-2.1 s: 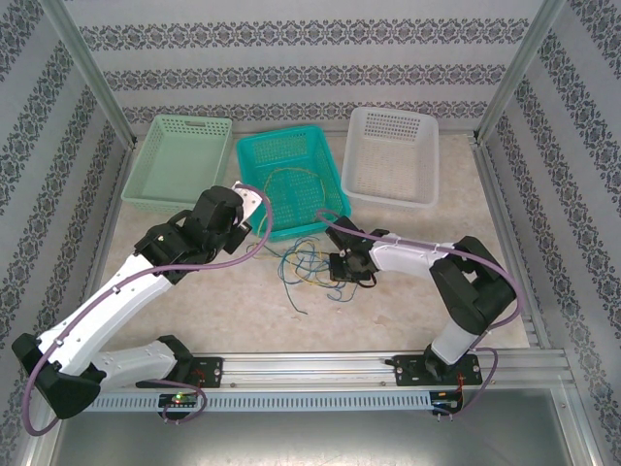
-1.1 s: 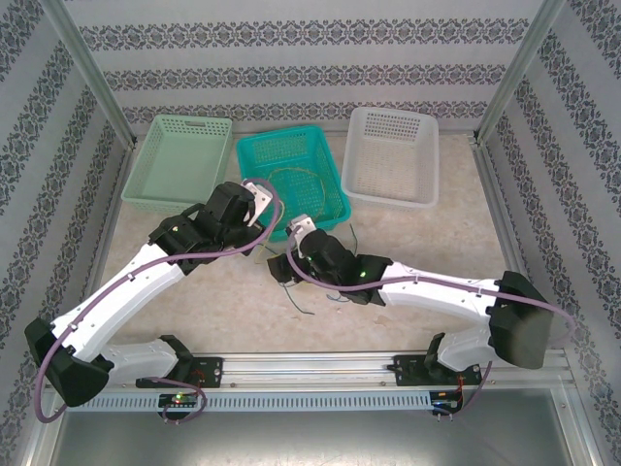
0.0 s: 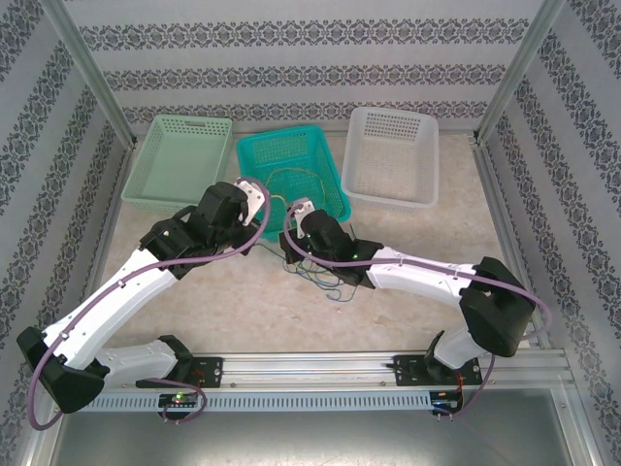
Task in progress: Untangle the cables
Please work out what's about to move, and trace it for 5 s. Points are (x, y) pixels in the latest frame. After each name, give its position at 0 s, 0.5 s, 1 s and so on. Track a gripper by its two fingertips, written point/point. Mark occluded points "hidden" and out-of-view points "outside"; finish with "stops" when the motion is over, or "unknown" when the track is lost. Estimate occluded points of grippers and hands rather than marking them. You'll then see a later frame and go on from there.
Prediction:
yellow cable: (279, 222) (287, 225) (283, 233) (286, 213) (290, 192) (292, 175) (294, 170) (289, 168) (279, 168) (274, 168) (274, 168)
robot's left gripper: (252, 219)/(252, 219) (243, 234)/(243, 234) (238, 229)/(238, 229) (244, 209)/(244, 209) (247, 160)/(247, 160) (263, 154)/(263, 154) (272, 140)/(281, 165) (242, 121)/(271, 148) (225, 163)/(263, 177) (225, 208)/(260, 216) (224, 214)/(259, 222)
robot's right gripper: (282, 235)/(283, 234) (313, 240)/(314, 240) (311, 253)/(331, 244) (310, 273)/(332, 267) (318, 263)/(341, 259) (353, 261)/(376, 262) (349, 267)/(373, 269) (328, 251)/(347, 249) (320, 254)/(340, 246) (321, 250)/(333, 245) (318, 256)/(341, 250)

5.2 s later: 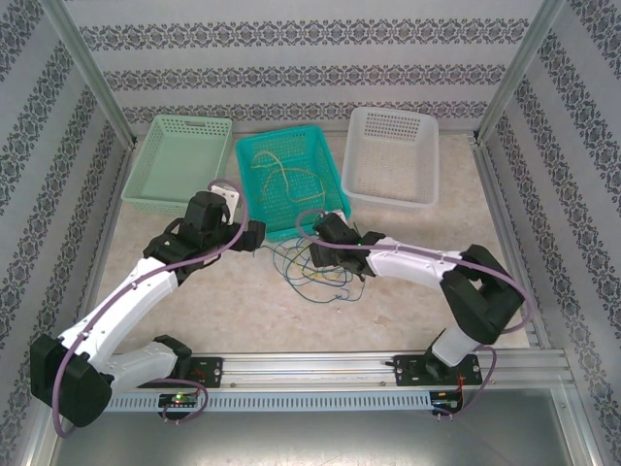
yellow cable: (313, 263) (313, 263) (315, 265) (322, 273) (328, 274) (331, 273) (333, 270) (340, 276) (337, 278) (332, 278) (327, 277)
blue cable: (308, 254) (308, 254) (309, 255) (318, 256) (327, 259) (331, 259) (332, 260) (334, 259) (331, 256) (327, 254) (318, 252)
blue cable: (333, 275) (333, 275) (334, 276) (342, 280) (350, 275) (353, 260) (349, 236) (347, 225) (357, 223) (370, 222) (372, 237)
dark blue cable: (312, 278) (312, 278) (313, 278) (319, 282) (327, 282) (331, 283) (332, 284) (332, 284) stops
green cable: (309, 258) (310, 258) (312, 259) (322, 260) (329, 261) (339, 260) (349, 255) (351, 254) (348, 252) (343, 248) (336, 247)
robot's left gripper: (224, 218)/(259, 226) (248, 241)/(277, 254) (256, 251)/(283, 263) (258, 254)/(285, 267) (260, 254)/(287, 267) (293, 241)/(316, 257) (300, 234)/(322, 252) (310, 239)/(330, 255) (328, 252)/(329, 252) (316, 248)/(316, 248) (301, 251)/(301, 251)
robot's right gripper: (319, 251)/(344, 246) (330, 275)/(354, 271) (341, 280)/(349, 280) (356, 277)/(357, 278) (366, 258)/(366, 258) (355, 232)/(355, 232) (362, 200)/(362, 200) (358, 184)/(358, 184) (372, 178)/(373, 178) (408, 183)/(408, 183) (410, 204)/(410, 204)

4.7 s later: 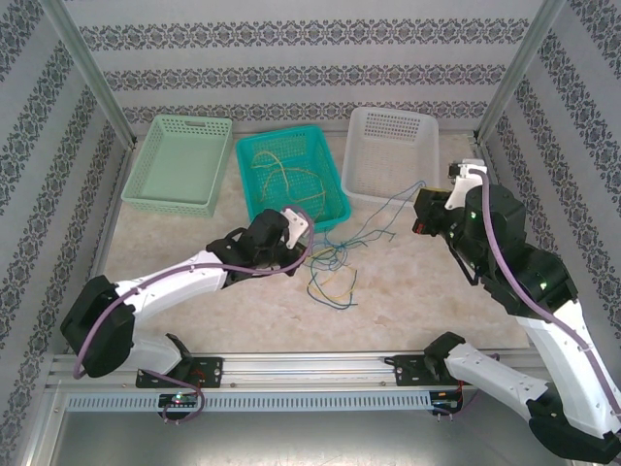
yellow cable: (330, 278) (324, 277) (320, 277) stops
blue cable: (325, 253) (313, 251) (303, 246) (297, 236) (288, 221) (285, 212) (287, 209) (286, 206) (271, 193) (236, 161) (238, 175)
blue cable: (376, 221) (370, 247) (366, 263) stops
green cable: (342, 247) (333, 247) (327, 248) stops
robot's left gripper: (306, 250)/(306, 250) (292, 245)/(292, 245) (278, 222)/(278, 222) (275, 206)/(275, 206) (261, 188)/(261, 188) (264, 182)/(264, 182) (267, 175)/(267, 175) (272, 170)/(272, 170) (244, 149)/(244, 149) (229, 144)/(229, 144) (244, 156)/(244, 156)
robot's right gripper: (421, 191)/(421, 191) (405, 217)/(410, 218) (389, 249)/(408, 254) (365, 254)/(386, 259) (342, 243)/(362, 247) (318, 236)/(339, 232) (295, 249)/(313, 239) (279, 258)/(290, 251) (300, 264)/(300, 264) (308, 275)/(329, 272) (342, 249)/(372, 249)

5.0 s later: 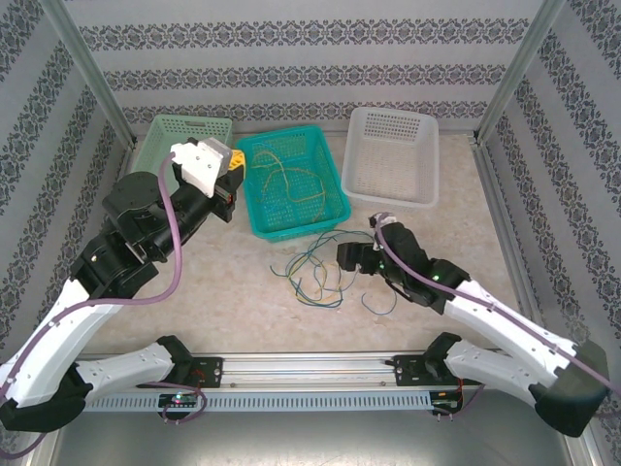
blue cable: (238, 175) (263, 180) (262, 185) (261, 190) (255, 196) (231, 203) (180, 175) (169, 162) (181, 167) (193, 174) (198, 177)
robot's left gripper: (243, 156)/(243, 156) (272, 173)/(272, 173) (279, 183)/(279, 183) (269, 184)/(269, 184) (250, 190)/(250, 190) (228, 186)/(228, 186) (160, 117)/(160, 117) (153, 111)/(153, 111) (161, 132)/(161, 132) (165, 159)/(199, 159) (166, 170)/(199, 161)
robot's right gripper: (341, 250)/(371, 249) (327, 211)/(353, 209) (304, 195)/(323, 191) (337, 189)/(341, 188) (373, 181)/(376, 180) (376, 183)/(382, 181) (353, 203)/(366, 199) (355, 206)/(369, 204) (361, 214)/(376, 213) (365, 223)/(383, 223) (388, 272)/(406, 275)

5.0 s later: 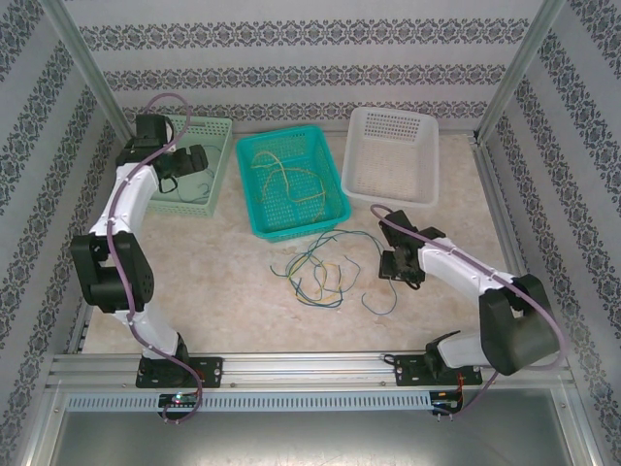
blue cable: (365, 264) (365, 264) (363, 264) (353, 250) (343, 240) (338, 240) (338, 240) (339, 234) (338, 227) (335, 231) (334, 231)
green cable: (325, 251) (325, 251) (325, 251) (328, 264) (330, 264) (330, 263) (330, 262) (329, 257) stops
robot's left gripper: (166, 170)/(199, 161) (176, 185)/(206, 172) (177, 182)/(206, 168) (190, 178)/(220, 168) (266, 172)/(293, 185) (345, 190)/(356, 215) (365, 194)/(372, 212) (372, 198)/(372, 198) (367, 188)/(367, 188) (365, 193)/(365, 193) (364, 192)/(364, 192)
robot's right gripper: (388, 273)/(406, 275) (387, 280)/(394, 280) (392, 280)/(392, 280) (383, 231)/(383, 231) (367, 197)/(367, 197) (356, 203)/(357, 204) (357, 204)/(357, 204) (375, 207)/(395, 212) (385, 238)/(404, 254) (378, 215)/(387, 237) (392, 214)/(397, 237)

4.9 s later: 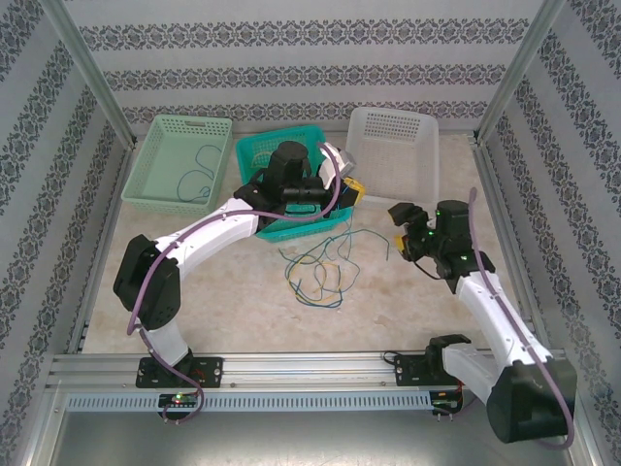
yellow cable: (314, 281) (314, 281) (318, 280) (337, 276) (342, 260) (343, 241) (339, 243) stops
blue cable: (334, 231) (335, 232) (326, 227) (283, 204) (235, 187) (186, 173) (188, 162) (192, 170) stops
green cable: (328, 255) (328, 255) (333, 253) (356, 249) (365, 229) (370, 206) (364, 206) (363, 215) (363, 216) (360, 216) (362, 207)
robot's left gripper: (364, 192)/(364, 192) (366, 191)/(366, 191) (368, 197)/(368, 197) (320, 169)/(320, 169) (233, 132)/(233, 132) (159, 116)/(159, 116) (167, 120)/(167, 120) (163, 151)/(180, 142) (173, 160)/(201, 146) (260, 176)/(284, 189) (308, 223)/(320, 244)
robot's right gripper: (388, 213)/(394, 236) (370, 222)/(376, 244) (360, 222)/(361, 223) (390, 188)/(390, 189) (389, 187)/(390, 188) (389, 134)/(389, 134) (383, 137)/(383, 137) (384, 150)/(384, 151) (386, 154)/(386, 155) (376, 156)/(376, 156) (376, 145)/(376, 146)

